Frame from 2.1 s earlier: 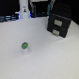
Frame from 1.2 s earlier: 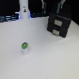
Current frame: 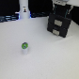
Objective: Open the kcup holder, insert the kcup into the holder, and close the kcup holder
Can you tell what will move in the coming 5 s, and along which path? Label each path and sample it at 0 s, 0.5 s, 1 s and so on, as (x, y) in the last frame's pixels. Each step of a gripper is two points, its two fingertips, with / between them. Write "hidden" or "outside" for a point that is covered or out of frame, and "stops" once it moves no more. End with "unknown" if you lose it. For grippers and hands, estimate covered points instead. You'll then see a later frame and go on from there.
black K-cup drawer with silver handle: (59, 21) (59, 21) (59, 21) (59, 21) (59, 22) (59, 23) (59, 24) (58, 26) (57, 28) (57, 29) (57, 29)
robot gripper with teal finger pads: (54, 14)/(65, 17) (55, 18)/(66, 21) (55, 21)/(64, 25) (54, 23)/(63, 27) (54, 24)/(63, 28) (53, 26)/(62, 29) (52, 28)/(61, 31) (51, 31)/(60, 35) (50, 35)/(59, 40) (49, 38)/(59, 43) (47, 36)/(59, 44)

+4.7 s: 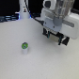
robot gripper with teal finger pads: (48, 38)/(59, 44) (47, 35)/(59, 44) (44, 32)/(53, 43) (40, 31)/(46, 45) (36, 32)/(40, 47) (32, 34)/(33, 49) (26, 38)/(26, 52) (24, 40)/(23, 54) (24, 41)/(23, 55) (24, 40)/(23, 53) (24, 40)/(24, 53)

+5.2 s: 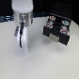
white K-cup with green lid: (25, 48) (25, 48) (25, 48) (26, 45) (28, 40) (31, 30) (40, 18) (47, 12) (53, 10) (57, 11) (59, 13)
robot gripper with teal finger pads: (24, 41)/(24, 54) (24, 42)/(24, 54) (25, 46)/(24, 53) (26, 44)/(26, 50) (28, 39)/(28, 45) (31, 30)/(33, 36) (39, 19)/(42, 24) (46, 13)/(51, 17) (51, 12)/(57, 16) (54, 13)/(60, 16) (55, 15)/(62, 18)

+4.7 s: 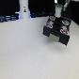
white K-cup with green lid: (59, 11) (59, 15) (59, 17) (59, 19) (59, 19) (59, 19) (60, 20) (58, 22) (58, 24) (57, 26) (57, 26)
robot gripper with teal finger pads: (55, 13)/(61, 16) (55, 16)/(62, 19) (55, 19)/(62, 21) (55, 20)/(61, 23) (55, 21)/(62, 23) (56, 21)/(62, 23) (56, 21)/(62, 24) (55, 23)/(61, 26) (54, 24)/(61, 27) (54, 24)/(64, 27) (54, 20)/(66, 25)

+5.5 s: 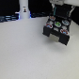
black K-cup drawer with silver handle: (57, 29) (57, 29) (57, 29) (57, 29) (57, 29) (57, 29) (57, 29) (57, 28) (58, 26) (59, 23) (59, 22)
robot gripper with teal finger pads: (54, 15)/(67, 19) (50, 17)/(63, 20) (46, 21)/(59, 25) (44, 26)/(58, 31) (45, 35)/(59, 42) (46, 39)/(59, 43) (47, 44)/(59, 44) (51, 41)/(62, 40) (55, 38)/(65, 37) (56, 32)/(65, 31) (57, 28)/(65, 27)

